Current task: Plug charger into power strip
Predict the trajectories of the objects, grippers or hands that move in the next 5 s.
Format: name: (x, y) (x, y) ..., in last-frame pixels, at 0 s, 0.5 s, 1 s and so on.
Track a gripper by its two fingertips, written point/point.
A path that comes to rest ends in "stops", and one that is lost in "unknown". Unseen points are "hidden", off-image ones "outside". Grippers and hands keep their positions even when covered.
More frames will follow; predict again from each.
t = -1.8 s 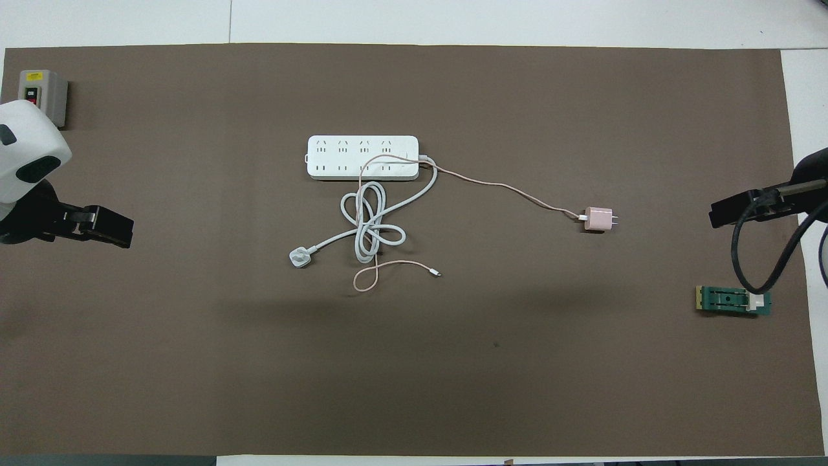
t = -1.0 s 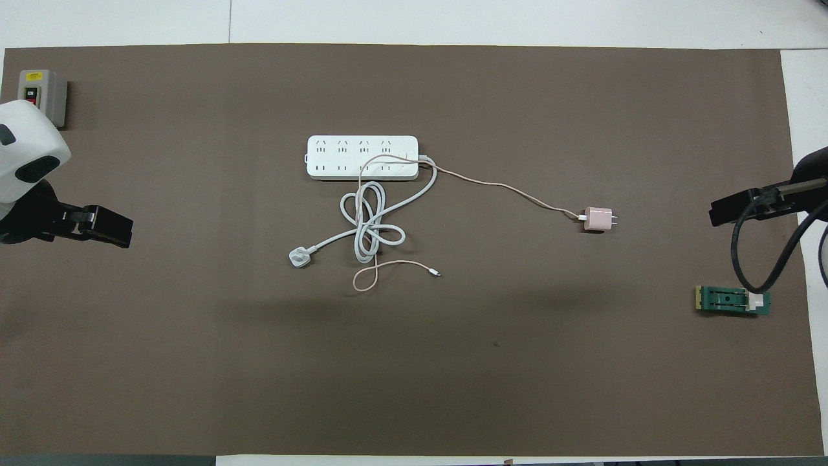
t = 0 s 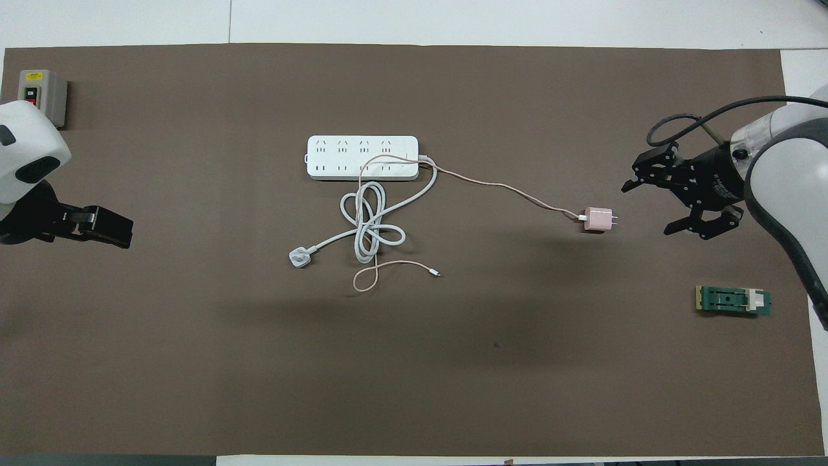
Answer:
pink charger: (598, 219) (598, 219) (598, 219) (598, 219) (598, 219) (593, 223) (566, 207) (532, 184) (419, 191) (360, 201) (348, 205)
robot's left gripper: (122, 239)/(50, 234) (122, 239)/(50, 234) (122, 239)/(50, 234) (122, 239)/(50, 234) (122, 239)/(50, 234) (113, 239)/(40, 235) (108, 238)/(35, 235) (164, 231)/(108, 229) (210, 227)/(168, 229) (222, 223)/(192, 235) (234, 193)/(226, 212)
robot's right gripper: (661, 226)/(624, 187) (625, 226)/(609, 179) (615, 242)/(603, 198) (610, 251)/(598, 207) (610, 246)/(600, 203) (601, 236)/(596, 214) (591, 223)/(586, 201) (533, 194)/(528, 169) (420, 198)/(415, 170) (366, 218)/(363, 190) (358, 220)/(355, 193)

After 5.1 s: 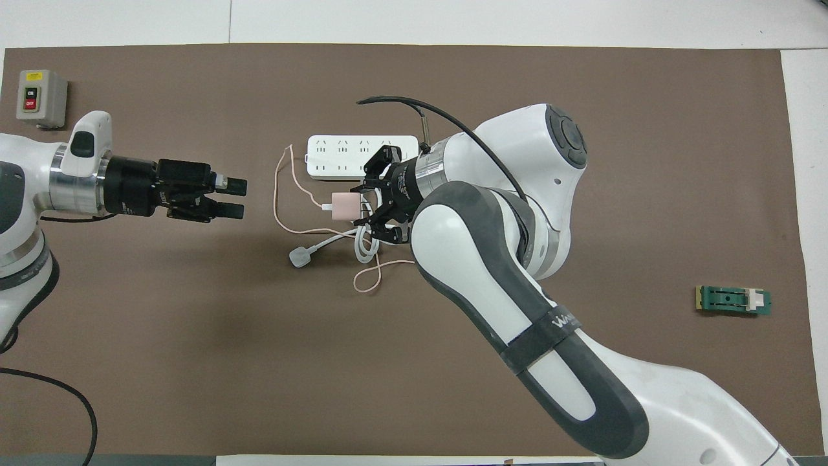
pink charger: (345, 206) (341, 208) (342, 206) (343, 204) (343, 203) (343, 203) (343, 201) (322, 194) (277, 176) (254, 152) (288, 135)
robot's left gripper: (243, 188)/(239, 210) (274, 203)/(277, 213) (309, 200)/(316, 212) (332, 207)/(336, 220) (348, 206)/(351, 214) (349, 206)/(351, 210) (351, 206)/(352, 208) (339, 200)/(340, 201) (282, 185)/(279, 182) (248, 162)/(241, 155) (305, 147)/(299, 134)
robot's right gripper: (359, 220)/(355, 193) (353, 222)/(350, 194) (354, 221)/(351, 193) (356, 218)/(353, 191) (356, 218)/(353, 191) (356, 218)/(353, 191) (356, 217)/(354, 189) (393, 199)/(393, 143) (497, 166)/(487, 107) (622, 166)/(581, 123) (726, 152)/(663, 150)

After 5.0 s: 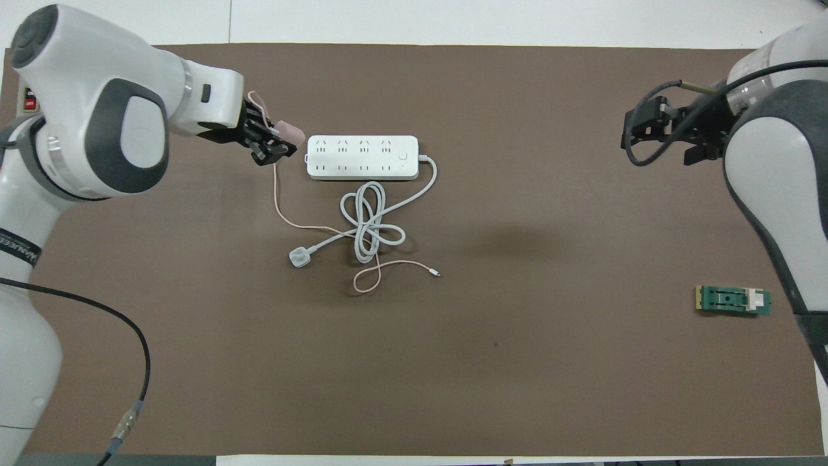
robot's left gripper: (305, 147)/(299, 134) (296, 136)/(293, 121) (295, 147)/(294, 132) (305, 153)/(305, 139) (310, 160)/(310, 146) (308, 162)/(308, 148) (311, 166)/(311, 152) stops
robot's right gripper: (726, 152)/(663, 150) (806, 190)/(733, 197) (804, 203)/(730, 212) (797, 206)/(723, 214) stops

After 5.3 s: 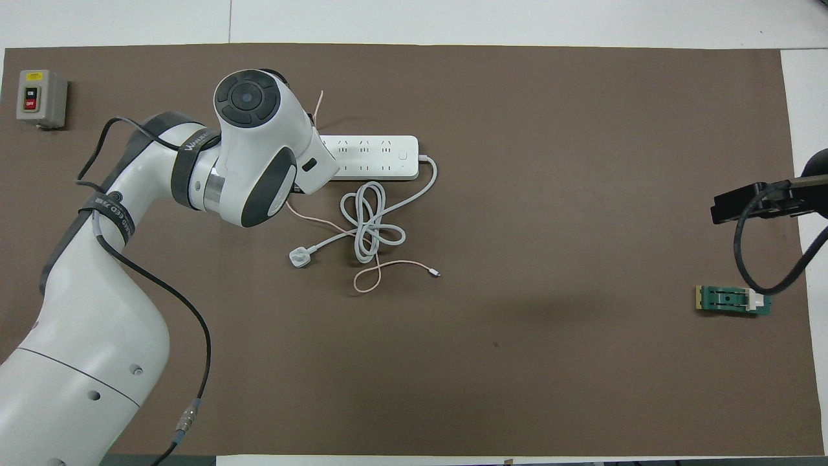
robot's left gripper: (310, 169)/(311, 155) (311, 168)/(312, 155) (312, 169)/(313, 155) (312, 170)/(313, 156) (313, 172)/(313, 158) (313, 172)/(314, 159) (313, 172)/(314, 158) (322, 176)/(322, 135) (293, 136)/(286, 84) (208, 138)/(172, 80) (142, 170)/(74, 165)

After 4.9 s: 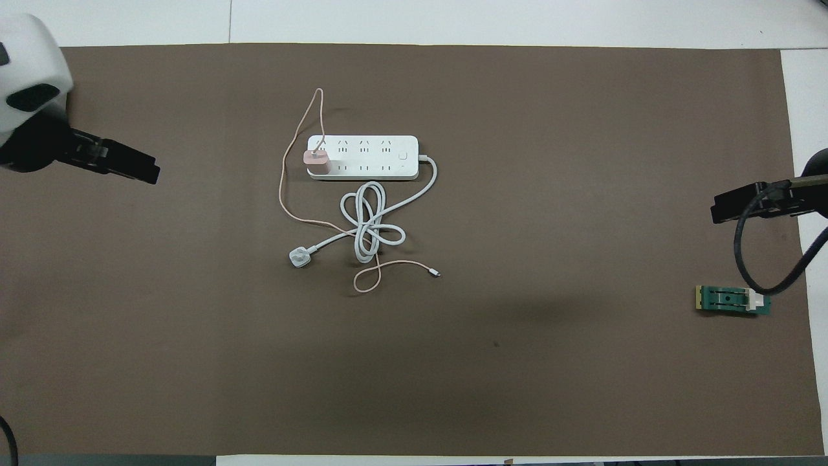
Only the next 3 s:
robot's left gripper: (151, 174)/(83, 158) (100, 170)/(28, 184) (82, 189)/(5, 204) (120, 201)/(47, 212) (114, 207)/(39, 217) (121, 214)/(48, 218) (116, 218)/(43, 220)

